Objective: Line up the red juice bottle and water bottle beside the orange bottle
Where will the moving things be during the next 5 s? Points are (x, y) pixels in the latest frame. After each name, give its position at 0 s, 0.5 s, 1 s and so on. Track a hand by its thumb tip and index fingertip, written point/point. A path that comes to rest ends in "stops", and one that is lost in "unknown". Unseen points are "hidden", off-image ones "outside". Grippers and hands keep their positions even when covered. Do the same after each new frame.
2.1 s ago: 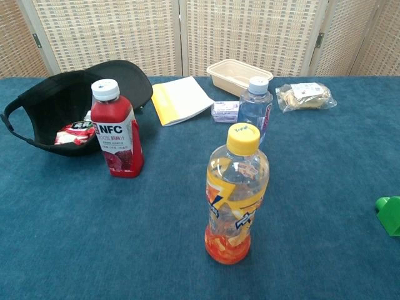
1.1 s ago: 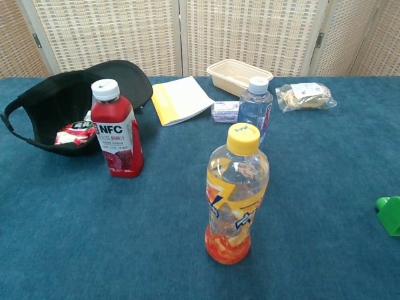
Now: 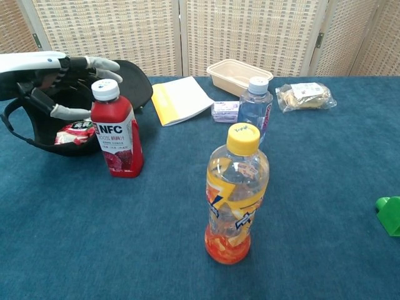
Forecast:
red juice bottle: (118, 132) (118, 132) (119, 129) (107, 111) (86, 139) (98, 171) (111, 189) (122, 200) (125, 203) stops
left robot hand: (94, 114)/(119, 67) (110, 126)/(139, 86) (121, 119)/(139, 99) (104, 102)/(127, 79) (78, 136)/(115, 105) (90, 173)/(130, 138) (103, 194)/(145, 157) (116, 207)/(158, 170) (114, 211)/(167, 153) (99, 194)/(158, 117) (58, 153)/(101, 81)

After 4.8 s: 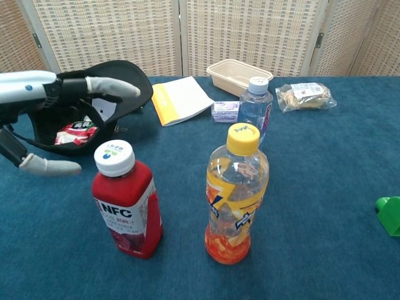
clear water bottle: (252, 126) (252, 126) (252, 126) (252, 126) (252, 126) (252, 126) (252, 125) (269, 123) (310, 159) (334, 187) (330, 202)
left robot hand: (81, 168)/(139, 93) (23, 131)/(43, 62) outside outside outside outside outside outside outside outside outside
right robot hand: outside outside (383, 139)/(342, 56) (341, 124)/(314, 54) (288, 119)/(276, 66) (256, 129)/(251, 86) (242, 128)/(242, 99) (261, 128)/(248, 110) (304, 171)/(280, 148) (330, 202)/(301, 177) (330, 217)/(297, 182)

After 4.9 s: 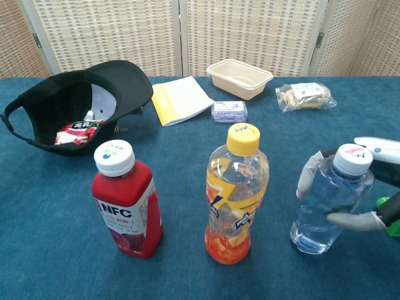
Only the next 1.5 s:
clear water bottle: (332, 201) (321, 209) (321, 213) (322, 214)
right robot hand: (328, 217)/(299, 191) (337, 217)/(292, 149) (385, 154)/(339, 71) outside

